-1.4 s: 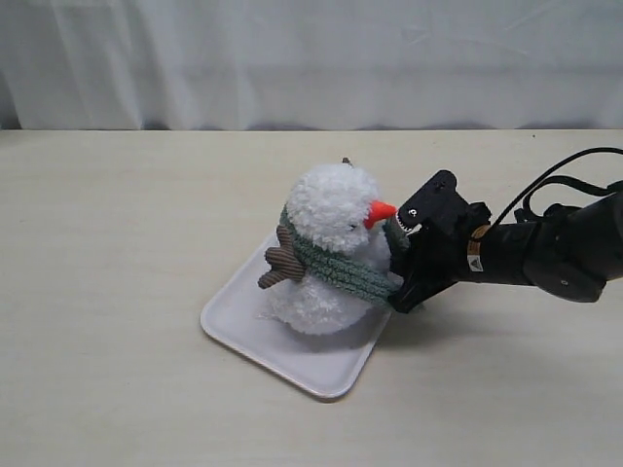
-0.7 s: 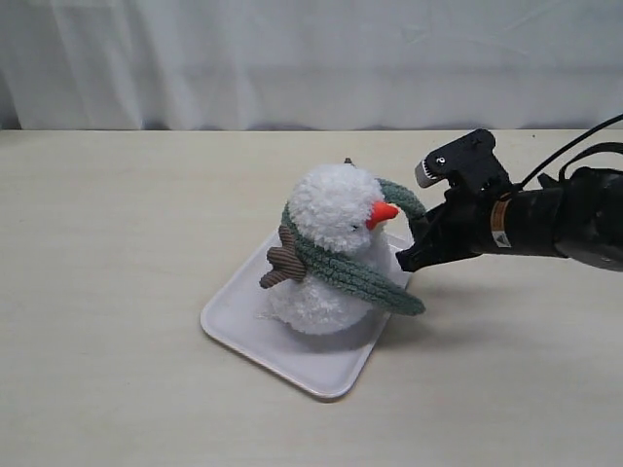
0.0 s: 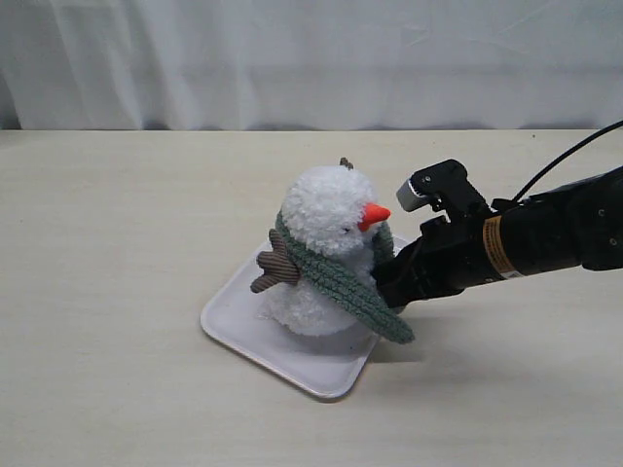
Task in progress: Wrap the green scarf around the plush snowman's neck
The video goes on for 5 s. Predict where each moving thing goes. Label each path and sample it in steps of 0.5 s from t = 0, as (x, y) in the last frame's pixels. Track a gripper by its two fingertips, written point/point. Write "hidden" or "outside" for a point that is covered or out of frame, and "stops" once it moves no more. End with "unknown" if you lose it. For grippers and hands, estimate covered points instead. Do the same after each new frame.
green scarf: (346, 277) (346, 276) (346, 275) (347, 274) (348, 274) (349, 273) (354, 271) (357, 268) (355, 264) (355, 267) (355, 272)
robot's right gripper: (377, 278)/(379, 277) (391, 298)/(394, 296) (375, 286)/(410, 261) (381, 342)/(413, 311) (377, 332)/(408, 302) (373, 345)/(403, 316) (393, 326)/(395, 323) (415, 305)/(417, 303) (415, 300)/(429, 288) (415, 251)/(443, 235) (437, 148)/(456, 139)

